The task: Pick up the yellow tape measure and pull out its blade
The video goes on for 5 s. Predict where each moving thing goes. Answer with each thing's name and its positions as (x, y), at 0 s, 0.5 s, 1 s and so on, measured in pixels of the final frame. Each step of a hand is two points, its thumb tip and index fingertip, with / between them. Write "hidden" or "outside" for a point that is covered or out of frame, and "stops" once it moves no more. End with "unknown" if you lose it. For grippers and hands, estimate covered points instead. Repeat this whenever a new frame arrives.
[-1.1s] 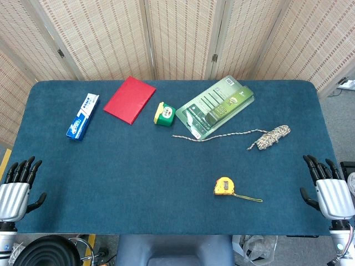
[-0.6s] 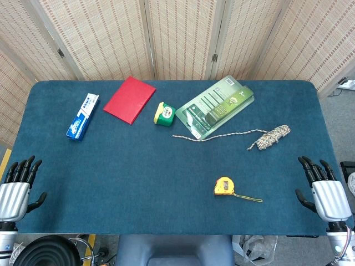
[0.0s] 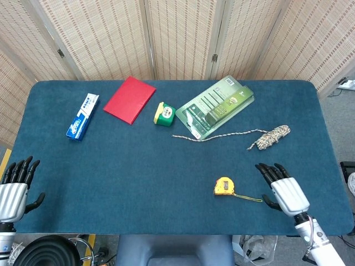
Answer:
yellow tape measure: (224, 186) (224, 186) (224, 186) (224, 186) (225, 185) (215, 178) (192, 166) (167, 160) (159, 155) (155, 154) (151, 154)
left robot hand: (44, 193)/(39, 161) (43, 194)/(38, 162) (41, 197)/(36, 165) (42, 198)/(37, 165) (43, 196)/(39, 163) (62, 174)/(61, 142) (97, 161)/(96, 127) (121, 159)/(118, 124) (130, 162)/(127, 129) (135, 162)/(131, 130) (141, 162)/(135, 130)
right robot hand: (263, 195)/(256, 165) (234, 196)/(221, 170) (225, 196)/(212, 172) (227, 196)/(216, 178) (227, 194)/(217, 176) (218, 187)/(208, 169) (195, 175)/(186, 156) (169, 169)/(162, 149) (161, 164)/(155, 144) (157, 163)/(151, 143) (153, 163)/(148, 142)

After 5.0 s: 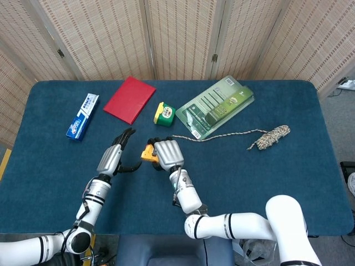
yellow tape measure: (151, 154) (148, 154) (148, 154) (149, 154) (149, 154) (150, 153) (152, 153) (153, 152) (158, 152) (170, 153) (192, 152)
left robot hand: (141, 162)/(135, 130) (144, 161)/(139, 130) (143, 160)/(137, 130) (141, 159)/(134, 130) (140, 158)/(133, 129) (137, 156)/(133, 131) (134, 152)/(134, 137) (131, 150)/(135, 147) (123, 147)/(127, 146) (104, 144)/(108, 144) (88, 141)/(92, 140)
right robot hand: (153, 163)/(148, 142) (150, 163)/(145, 142) (149, 163)/(144, 143) (150, 162)/(145, 142) (150, 162)/(146, 142) (152, 162)/(147, 142) (153, 162)/(149, 142) (155, 161)/(151, 141) (159, 160)/(155, 140) (172, 162)/(166, 142) (194, 161)/(187, 141)

